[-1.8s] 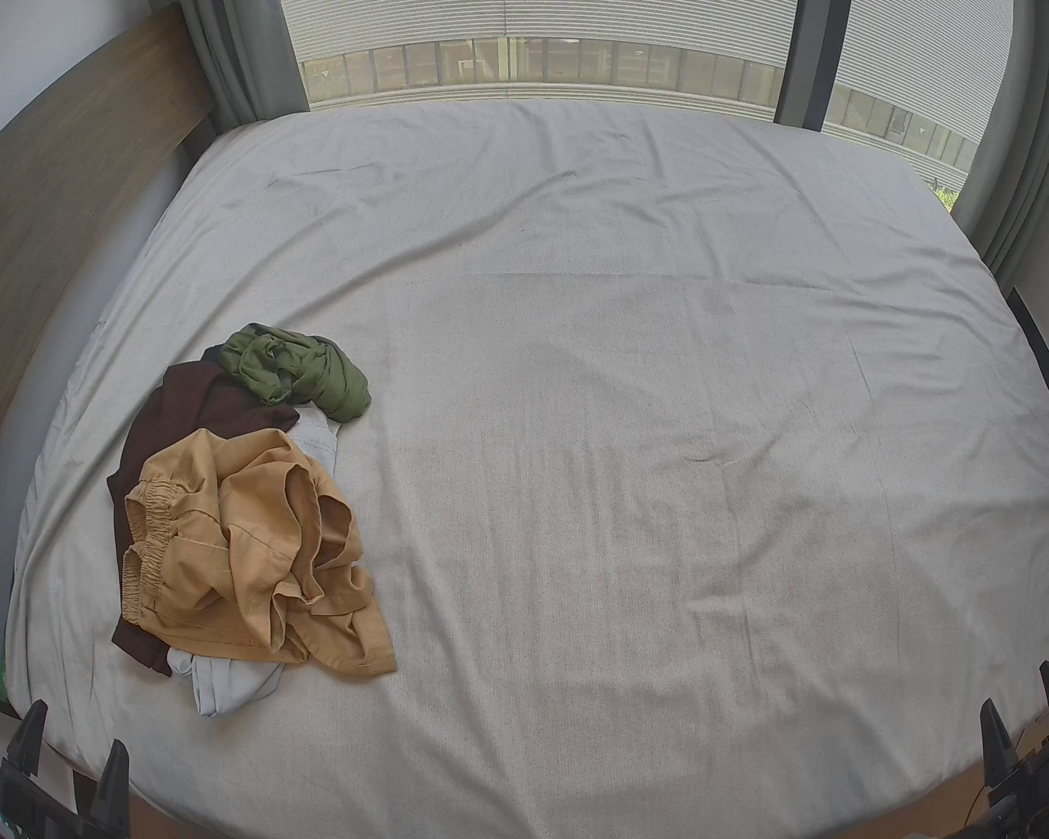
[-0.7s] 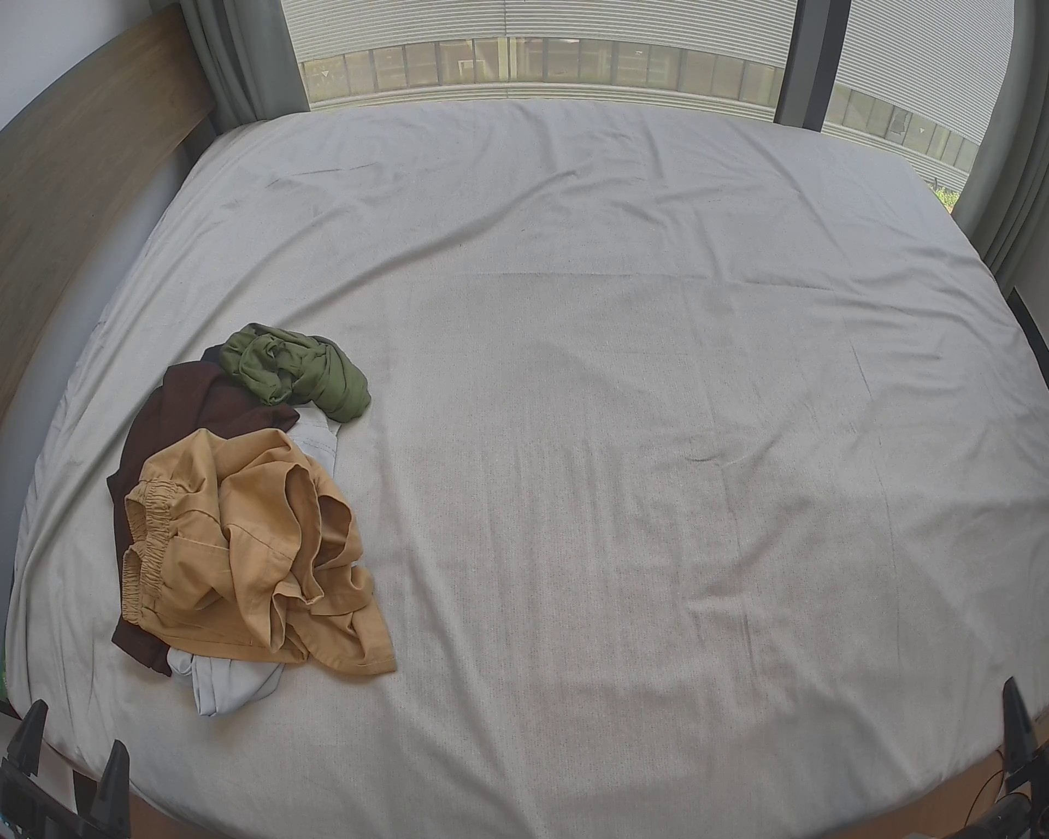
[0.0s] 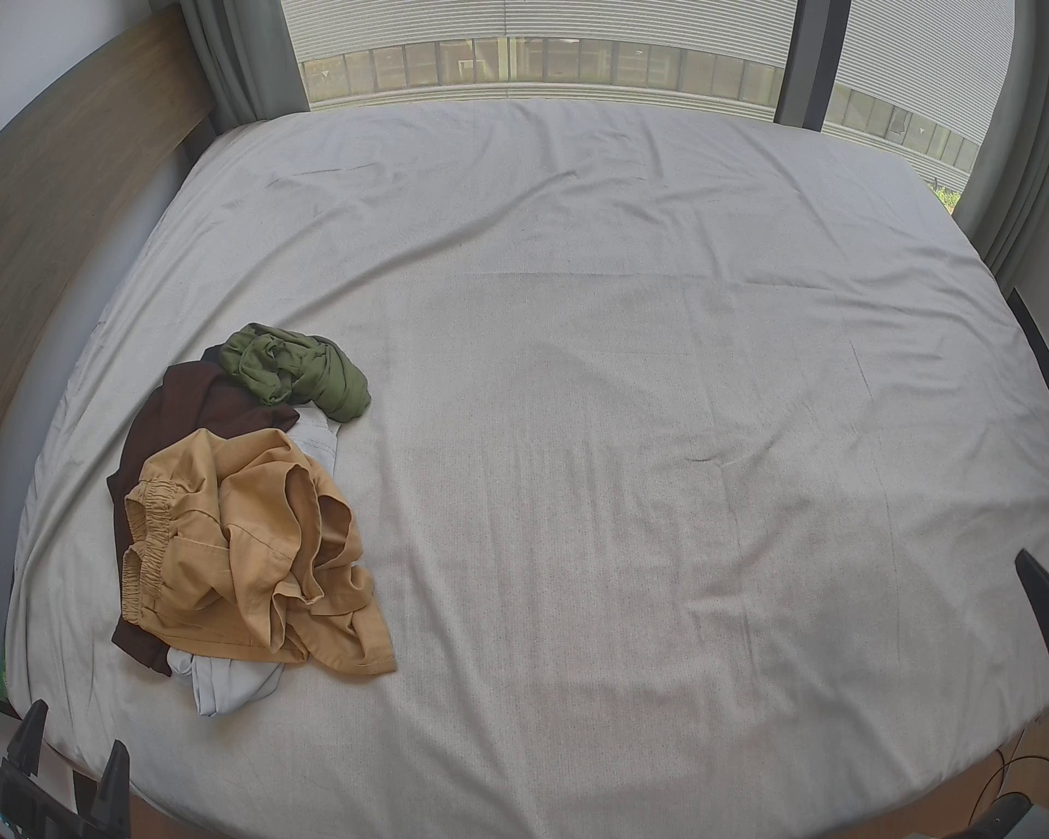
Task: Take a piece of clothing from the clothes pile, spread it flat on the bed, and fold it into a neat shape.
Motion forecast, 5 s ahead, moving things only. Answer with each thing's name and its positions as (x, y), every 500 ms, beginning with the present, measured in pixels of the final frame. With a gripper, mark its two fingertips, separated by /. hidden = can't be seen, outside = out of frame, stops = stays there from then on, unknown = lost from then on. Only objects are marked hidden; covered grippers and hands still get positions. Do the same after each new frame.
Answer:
robot's right gripper: (1026, 549)/outside (929, 420)/(953, 425) (747, 435)/(793, 435) (572, 514)/(645, 499) (452, 576)/(533, 558) (378, 637)/(459, 623) (351, 665)/(430, 655) (327, 660)/(406, 660) (317, 652)/(394, 654) (343, 644)/(378, 645) (378, 642)/(383, 642)

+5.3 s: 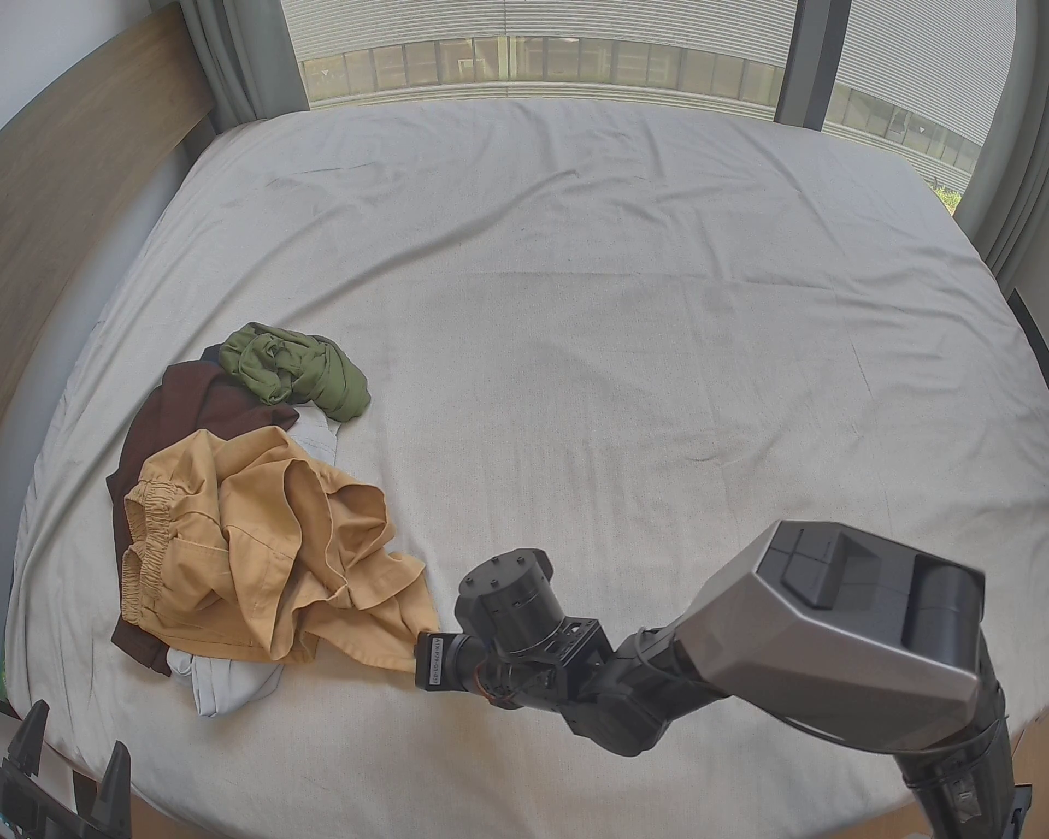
tan drawstring shorts: (266, 559) (300, 567) (337, 578) (390, 596) (447, 614) (500, 626) (543, 638) (564, 646) (573, 649) stops
robot's right gripper: (414, 643)/(419, 643) (489, 634)/(494, 634) (545, 627)/(550, 627) (605, 633)/(610, 633) (676, 632)/(681, 632) (737, 630)/(742, 630) (775, 659)/(779, 659) (788, 673)/(792, 672) (795, 675)/(799, 675) (765, 635)/(828, 630) (698, 545)/(764, 532)

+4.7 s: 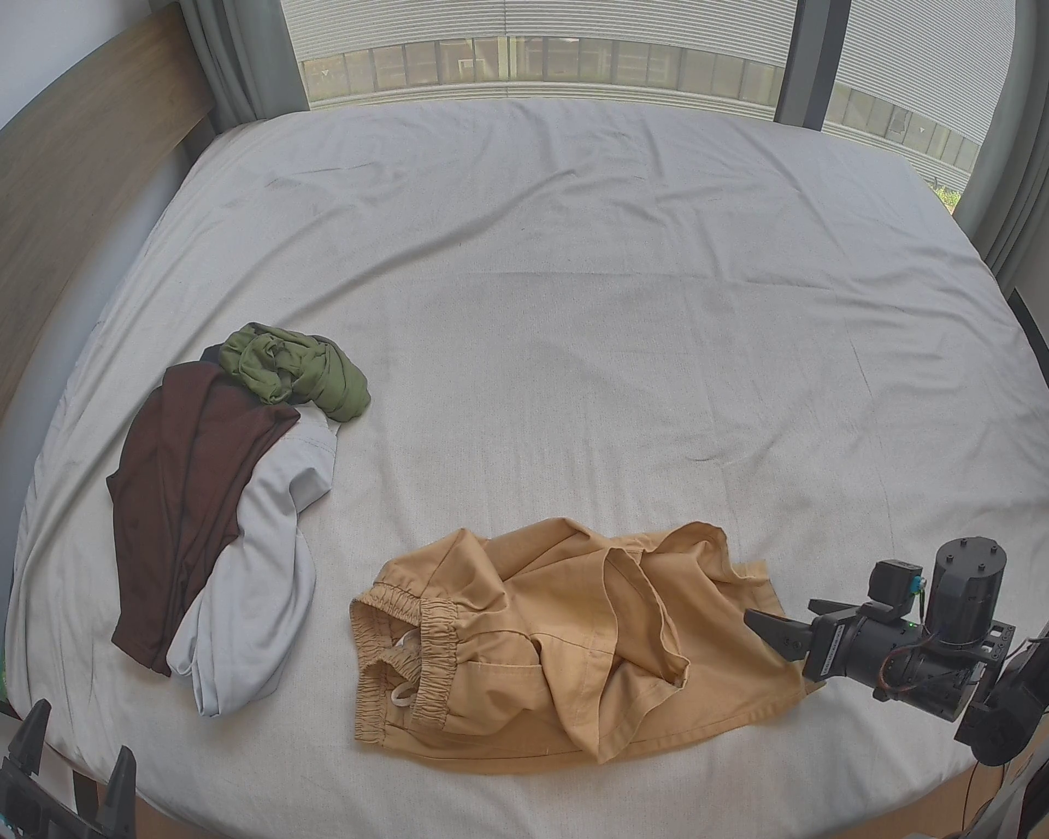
robot's left gripper: (47, 701)/(124, 747) (47, 700)/(125, 748) (46, 699)/(125, 748) (49, 699)/(128, 751) outside (83, 321)/(130, 344) (251, 443)/(312, 456) (313, 560)/(373, 585) (367, 620)/(431, 640) (393, 635)/(456, 650) (418, 651)/(480, 659)
robot's right gripper: (753, 610)/(815, 601) (665, 524)/(731, 504) (644, 530)/(713, 496) (641, 557)/(708, 518) (627, 577)/(695, 535) (614, 612)/(679, 560) (615, 635)/(678, 582) (614, 639)/(677, 587) (617, 637)/(680, 587) (630, 616)/(693, 572) (640, 597)/(702, 559)

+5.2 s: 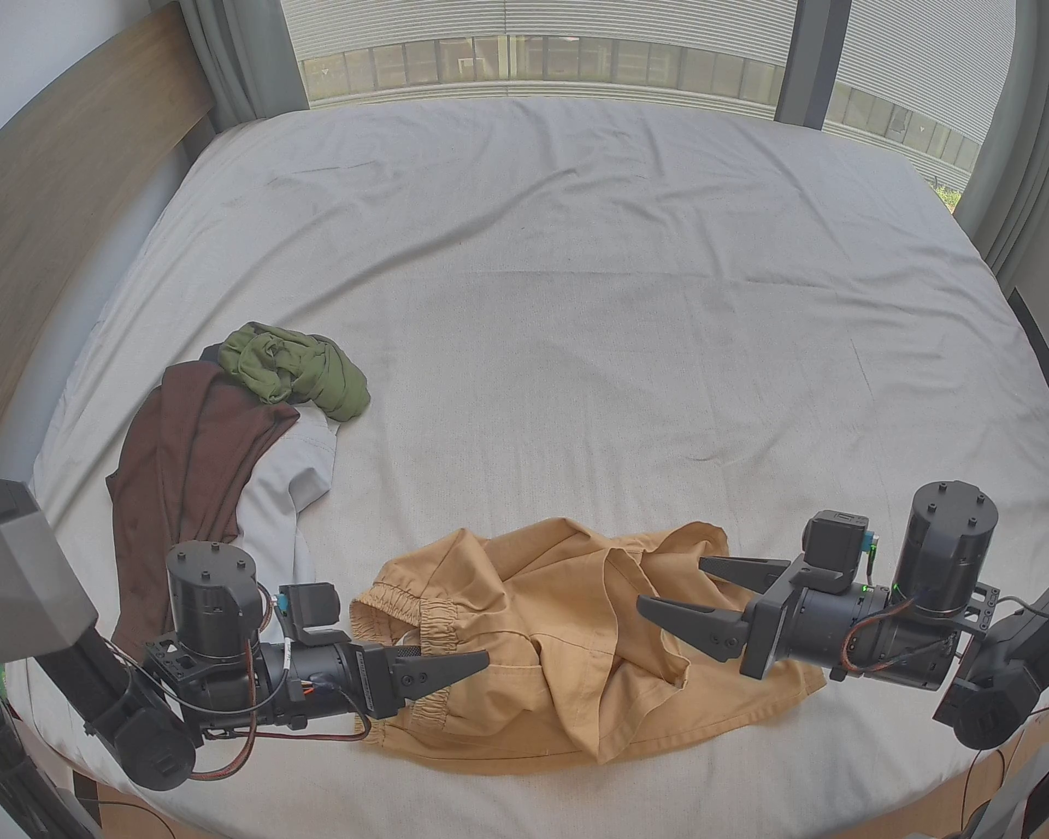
robot's left gripper: (424, 649)/(484, 658) (448, 641)/(499, 632) (465, 670)/(517, 666) (478, 668)/(513, 664) (489, 644)/(492, 643) (486, 645)/(492, 645) (466, 650)/(520, 648) (487, 644)/(490, 644) (474, 616)/(477, 616) (464, 609)/(466, 609) (461, 609)/(464, 608)
robot's right gripper: (642, 595)/(704, 557) (644, 593)/(706, 555) (646, 591)/(708, 554) (646, 592)/(708, 555) (643, 598)/(705, 560) (625, 604)/(686, 567) (623, 611)/(684, 575) (622, 617)/(683, 580) (598, 646)/(659, 609) (579, 670)/(638, 637) (560, 651)/(615, 643)

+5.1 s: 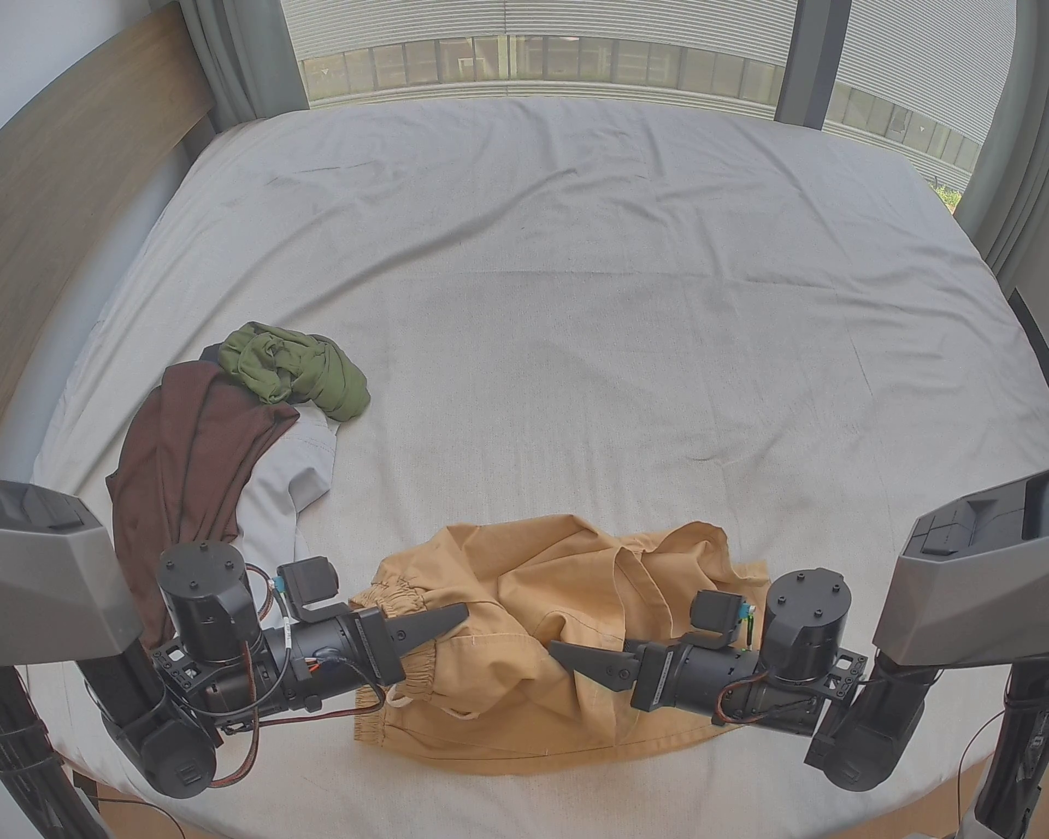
tan drawstring shorts: (574, 646) (574, 646) (574, 646) (574, 646) (572, 643) (565, 628) (558, 598) (554, 583) (555, 565) (561, 549) (564, 540)
robot's left gripper: (461, 609)/(464, 609) (462, 614)/(465, 614) (462, 616)/(465, 616) (462, 616)/(465, 616) (462, 614)/(465, 613) (425, 525)/(428, 524) (377, 435)/(379, 434) (335, 413)/(337, 412) (325, 404)/(327, 404) (314, 406)/(315, 406) (287, 461)/(288, 462)
robot's right gripper: (554, 643)/(609, 637) (539, 590)/(591, 591) (538, 617)/(588, 615) (530, 637)/(568, 634) (554, 634)/(556, 634) (612, 545)/(613, 545) (704, 445)/(704, 445) (750, 401)/(750, 402) (788, 353)/(788, 354) (820, 317)/(820, 318) (842, 306)/(842, 308)

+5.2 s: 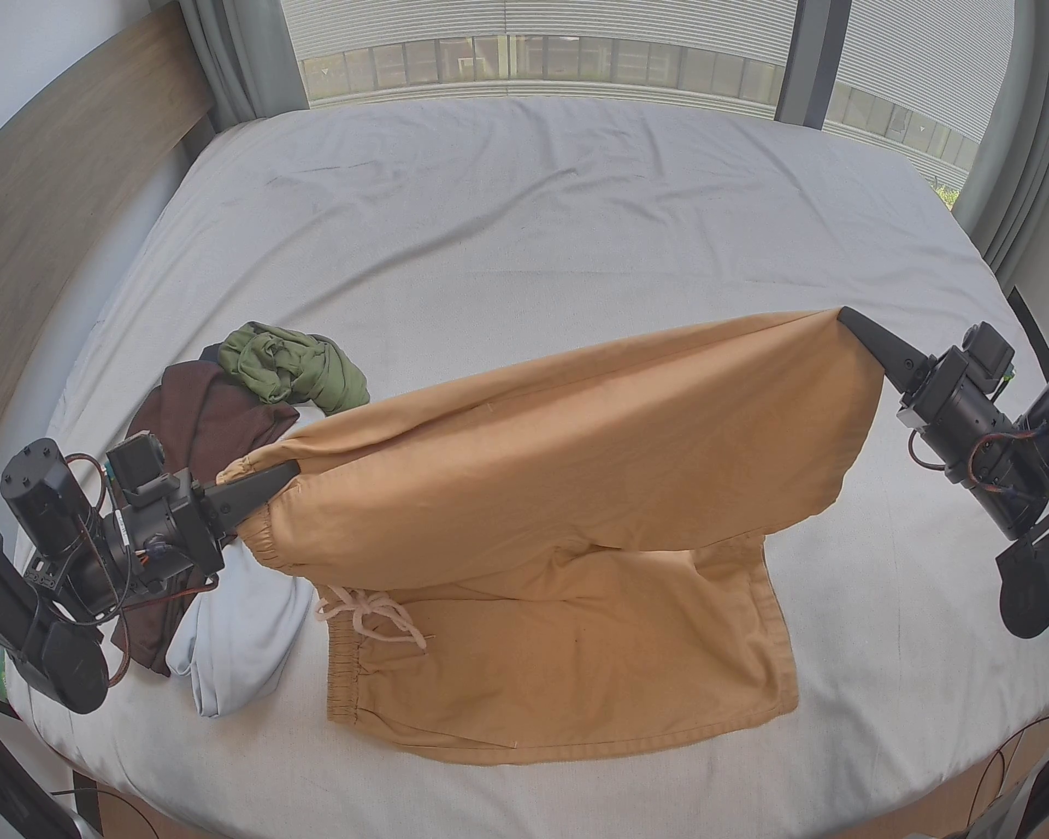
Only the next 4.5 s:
tan drawstring shorts: (566, 536) (566, 535) (566, 534) (566, 525) (565, 521) (564, 518) (560, 514) (556, 512) (551, 513) (541, 519)
robot's left gripper: (290, 464)/(291, 465) (290, 438)/(292, 439) (309, 414)/(311, 415) (326, 376)/(328, 376) (324, 352)/(326, 352) (337, 371)/(340, 371) (347, 357)/(350, 357) (347, 334)/(350, 334) (351, 344)/(360, 342) (330, 358)/(383, 344)
robot's right gripper: (850, 306)/(850, 307) (851, 314)/(851, 316) (850, 322)/(850, 323) (864, 338)/(864, 339) (863, 339)/(864, 341) (836, 328)/(836, 329) (809, 322)/(810, 324) (780, 308)/(781, 309) (766, 314)/(768, 315) (763, 337)/(782, 355)

